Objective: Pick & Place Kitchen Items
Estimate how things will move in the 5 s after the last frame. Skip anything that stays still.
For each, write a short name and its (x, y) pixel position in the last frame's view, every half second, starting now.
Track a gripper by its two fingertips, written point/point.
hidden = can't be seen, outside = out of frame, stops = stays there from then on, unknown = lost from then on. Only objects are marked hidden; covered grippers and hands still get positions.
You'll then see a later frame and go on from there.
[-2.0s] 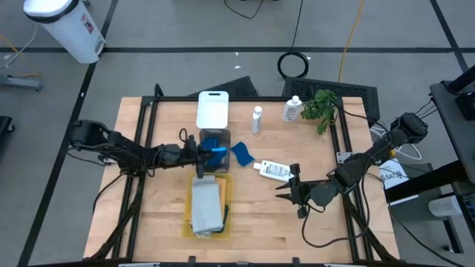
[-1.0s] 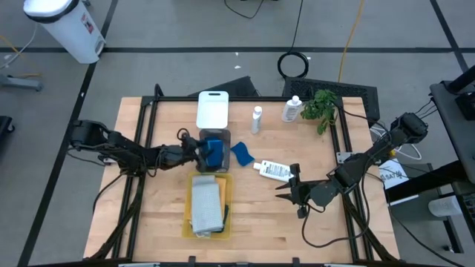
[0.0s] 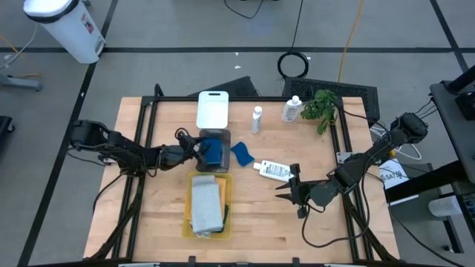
blue sponge: (242, 154) (242, 154) (242, 154) (242, 154) (242, 154) (242, 154) (242, 154) (242, 154) (242, 154) (242, 154) (249, 173)
white bottle with blue label: (275, 171) (275, 171) (275, 171) (275, 171) (275, 171) (275, 171) (275, 171) (275, 171) (276, 171) (275, 171) (282, 178)
robot's left gripper: (207, 138)/(212, 144) (207, 138)/(212, 144) (207, 138)/(212, 144) (208, 139)/(213, 145) (213, 148)/(216, 154) (216, 157)/(218, 164) (217, 157)/(218, 164) (210, 152)/(211, 160) stops
robot's right gripper: (276, 194)/(275, 190) (276, 194)/(275, 190) (276, 194)/(275, 190) (276, 194)/(275, 190) (276, 194)/(275, 190) (276, 194)/(275, 190) (276, 194)/(275, 190) (272, 191)/(272, 187) (250, 166)/(250, 166) (244, 157)/(244, 157) (254, 177)/(254, 177)

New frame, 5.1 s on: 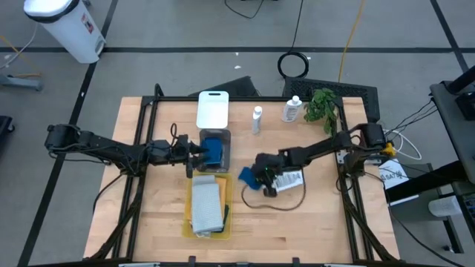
blue sponge: (250, 178) (250, 181) (249, 180) (247, 179) (247, 179) (249, 173) (241, 164) (243, 163) (253, 167) (263, 170) (266, 171)
robot's left gripper: (210, 150)/(211, 157) (210, 150)/(211, 157) (210, 150)/(211, 157) (210, 150)/(211, 157) (210, 150)/(211, 157) (210, 149)/(211, 155) (212, 155)/(212, 163) (240, 166)/(241, 176) (245, 166)/(246, 176) stops
robot's right gripper: (255, 184)/(255, 183) (254, 199)/(252, 194) (255, 187)/(254, 170) (254, 183)/(255, 169) (255, 179)/(255, 176) (254, 172)/(254, 172) (249, 166)/(249, 166) (252, 165)/(252, 165) (255, 166)/(255, 166) (258, 172)/(258, 171) (270, 158)/(271, 157)

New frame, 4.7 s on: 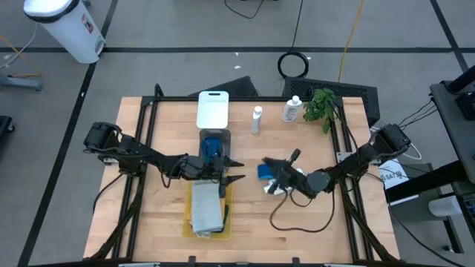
blue sponge: (266, 171) (266, 171) (266, 171) (267, 165) (268, 159) (266, 158) (262, 156) (261, 156) (243, 157) (226, 158) (219, 158)
robot's left gripper: (245, 165)/(246, 175) (245, 165)/(246, 175) (244, 165)/(245, 175) (244, 166)/(245, 175) (244, 165)/(245, 175) (244, 155)/(247, 162) (251, 159)/(253, 166) (257, 155)/(260, 161) (249, 162)/(249, 163) (218, 164)/(218, 164) (210, 162)/(210, 163)
robot's right gripper: (263, 159)/(263, 159) (266, 176)/(266, 175) (268, 178)/(269, 167) (271, 169)/(272, 161) (271, 165)/(271, 165) (269, 161)/(269, 161) (264, 161)/(264, 161) (264, 161)/(264, 161) (262, 165)/(263, 164) stops

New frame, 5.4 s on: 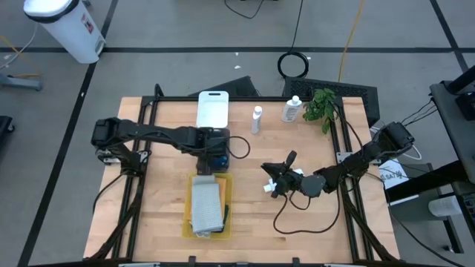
blue sponge: (217, 157) (215, 151) (215, 149) stops
white bottle with blue label: (285, 182) (285, 182) (285, 182) (285, 182) (285, 182) (284, 182) (284, 182) (280, 179) (267, 173) (265, 176) (264, 170)
robot's left gripper: (211, 151)/(211, 154) (209, 132)/(210, 141) (210, 137)/(212, 147) (211, 138)/(213, 150) (199, 139)/(203, 149) (199, 140)/(203, 150) (199, 140)/(203, 150) (200, 138)/(203, 147) (209, 143)/(211, 152) (231, 150)/(233, 160) (234, 156)/(236, 166)
robot's right gripper: (262, 165)/(263, 164) (262, 165)/(263, 164) (262, 165)/(263, 164) (267, 169)/(267, 169) (282, 189)/(281, 182) (292, 191)/(290, 174) (294, 183)/(294, 174) (280, 183)/(280, 180) (264, 175)/(264, 171) (262, 180)/(262, 176) (262, 180)/(262, 176)

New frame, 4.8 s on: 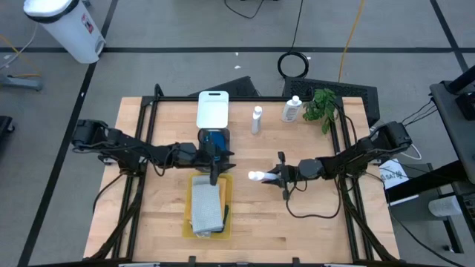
white bottle with blue label: (265, 177) (261, 157) (259, 145) (260, 157) (260, 163) (259, 162) (259, 160) (256, 156) (227, 121) (209, 95) (207, 98)
robot's left gripper: (235, 154)/(236, 165) (234, 145)/(237, 156) (229, 127)/(235, 137) (243, 147)/(243, 159) (247, 153)/(248, 169) (255, 153)/(256, 169) (255, 158)/(255, 167) (250, 150)/(251, 156) (224, 111)/(227, 116) (206, 84)/(211, 86) (206, 88)/(210, 90)
robot's right gripper: (262, 179)/(261, 176) (259, 163)/(260, 159) (255, 144)/(256, 141) (256, 164)/(255, 160) (256, 169)/(255, 164) (256, 169)/(255, 165) (256, 169)/(255, 165) (256, 167)/(255, 158) (262, 173)/(260, 157) stops

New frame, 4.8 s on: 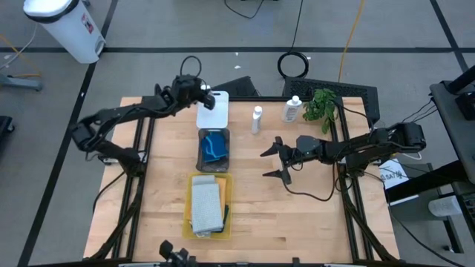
robot's left gripper: (205, 86)/(209, 88) (206, 88)/(211, 90) (203, 84)/(216, 93) (199, 93)/(211, 104) (202, 114)/(210, 130) stops
robot's right gripper: (262, 173)/(260, 156) (262, 173)/(260, 156) (263, 173)/(260, 157) (274, 172)/(271, 155) (287, 141)/(295, 126) (293, 131)/(304, 119) (294, 120)/(305, 110) (294, 111)/(305, 100) (289, 111)/(298, 100) (284, 119)/(291, 107) (283, 117)/(290, 108)

